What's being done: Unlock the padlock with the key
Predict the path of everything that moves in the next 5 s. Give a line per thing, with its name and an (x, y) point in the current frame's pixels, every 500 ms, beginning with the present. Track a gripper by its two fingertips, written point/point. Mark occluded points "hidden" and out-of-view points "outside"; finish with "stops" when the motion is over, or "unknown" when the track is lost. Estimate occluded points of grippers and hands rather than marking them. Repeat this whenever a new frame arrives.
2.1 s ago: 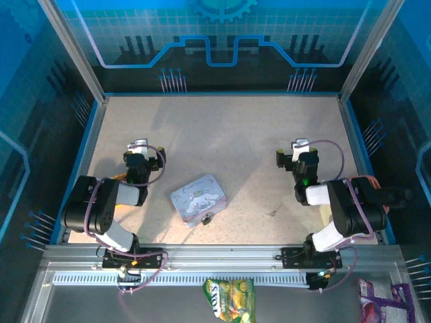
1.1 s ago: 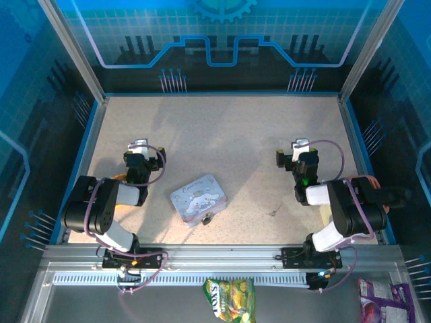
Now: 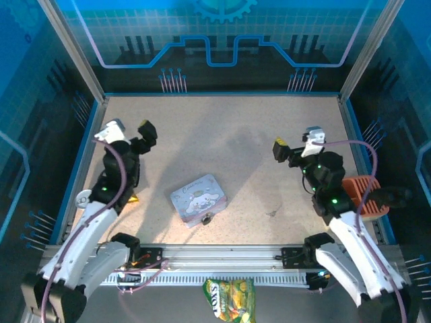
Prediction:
light blue cartoon tin box: (199, 201) (199, 201) (199, 201) (199, 201) (200, 199) (202, 187) (203, 172) stops
small black padlock: (207, 219) (207, 219) (207, 219) (207, 219) hidden (213, 208) (214, 192) stops
small silver key: (271, 214) (271, 214) (271, 214) (271, 214) (271, 214) (271, 214) (271, 214) hidden hidden hidden (262, 212)
robot's left gripper: (122, 134)/(145, 123) (144, 173)/(166, 163) (167, 201)/(192, 202) (172, 220)/(197, 227) (178, 213)/(203, 220) (181, 200)/(205, 203) (184, 182)/(208, 185) (176, 185)/(201, 188) (166, 186)/(191, 188) (168, 187)/(193, 188) (174, 182)/(199, 183)
robot's right gripper: (279, 138)/(305, 133) (272, 170)/(293, 166) (264, 190)/(287, 184) (257, 190)/(280, 184) (255, 191)/(278, 185) (252, 194)/(275, 188) (255, 204)/(275, 200) (269, 211)/(284, 212) (272, 211)/(281, 214) (273, 212)/(276, 213) (268, 213)/(268, 213)

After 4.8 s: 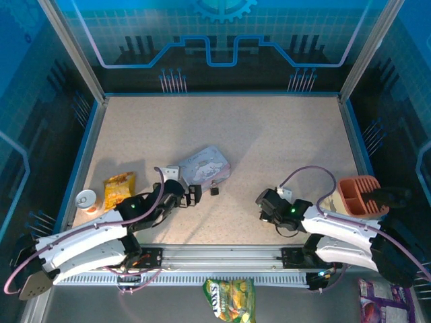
small silver key: (264, 213) (259, 212) (253, 206) (246, 200) (239, 196) (236, 195) (235, 194) (234, 194) (221, 184) (215, 185) (214, 186)
robot's left gripper: (172, 184)/(196, 186) (178, 182)/(202, 184) (192, 182)/(214, 184) (212, 184)/(227, 189) (225, 189)/(234, 195) (228, 191)/(236, 195) (230, 195)/(235, 198) (231, 198)/(231, 198) (220, 188)/(220, 188) (210, 187)/(210, 186) (211, 191)/(212, 191)
robot's right gripper: (270, 212)/(270, 212) (265, 210)/(265, 210) (264, 206)/(264, 207) (257, 201)/(257, 201) (243, 194)/(243, 194) (241, 193)/(241, 193) (241, 191)/(241, 191) (241, 192)/(241, 192) (239, 188)/(249, 187) (226, 204)/(232, 194) (213, 197)/(218, 190)

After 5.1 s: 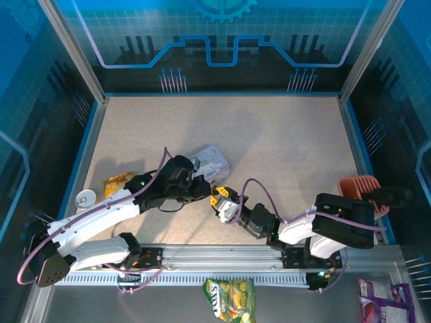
small silver key: (213, 186) (213, 187) (213, 187) (215, 188) (220, 192) (222, 194) (217, 192) (217, 192) (216, 194) (208, 193) (206, 192)
robot's left gripper: (211, 191)/(211, 191) (210, 192)/(210, 192) (210, 192)/(210, 192) (210, 191)/(214, 189) (203, 182)/(211, 186) (212, 183)/(218, 188) (214, 184)/(219, 187) (217, 187)/(218, 188) (217, 185)/(217, 185) (203, 183)/(203, 183) (202, 185)/(202, 185)
robot's right gripper: (213, 195)/(218, 188) (216, 189)/(219, 185) (214, 187)/(217, 184) (216, 188)/(216, 187) (223, 187)/(223, 187) (223, 196)/(223, 196) (219, 198)/(219, 198) (218, 198)/(218, 198) (219, 198)/(220, 196) (224, 196)/(231, 190) (214, 199)/(219, 194)

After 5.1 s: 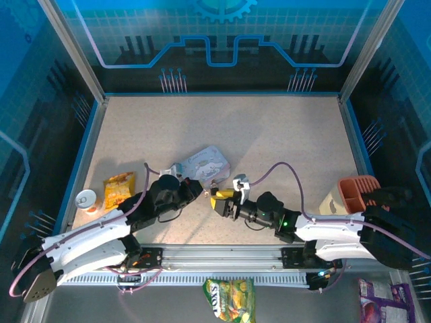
small silver key: (206, 192) (205, 194) (205, 194) (205, 194) (205, 194) (205, 194) (213, 194) (236, 194) (241, 197) (238, 199) (237, 200)
robot's left gripper: (202, 186)/(202, 185) (202, 187)/(202, 187) (203, 188)/(203, 188) (202, 188)/(203, 187) (202, 188)/(202, 188) (202, 187)/(202, 187) (194, 187)/(203, 182) (199, 194)/(212, 193) (203, 196)/(217, 198) (201, 186)/(214, 187) (198, 190)/(210, 190)
robot's right gripper: (213, 198)/(218, 194) (209, 195)/(214, 191) (207, 196)/(211, 193) (206, 196)/(208, 194) (206, 196)/(208, 195) (207, 196)/(207, 196) (212, 195)/(212, 195) (242, 197)/(242, 197) (245, 201)/(246, 201) (243, 202)/(243, 202) (241, 203)/(241, 203)

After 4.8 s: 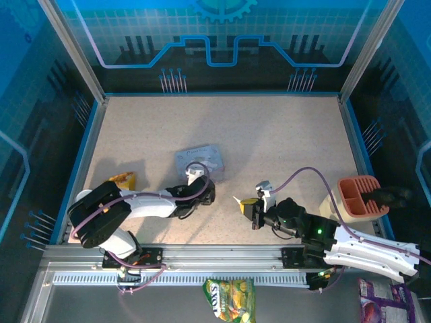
light blue cartoon tin box: (200, 166) (199, 166) (201, 169) (202, 171) (205, 174) (208, 176) (210, 175) stops
small silver key: (237, 200) (236, 200) (232, 206) (228, 212) (224, 205) (223, 201) (224, 201) (224, 199) (225, 196) stops
robot's left gripper: (197, 190)/(210, 190) (199, 188)/(208, 187) (205, 188)/(208, 187) (209, 191)/(211, 191) (212, 197)/(214, 196) (215, 196)/(216, 195) (217, 193)/(218, 192) (218, 191)/(220, 190) (220, 189)/(221, 189) stops
robot's right gripper: (242, 203)/(242, 203) (241, 203)/(241, 203) (237, 209)/(237, 209) (232, 214)/(232, 214) (224, 209)/(224, 209) (226, 203)/(226, 203) (227, 204)/(227, 204) (228, 200)/(228, 200) (228, 198)/(228, 198) stops

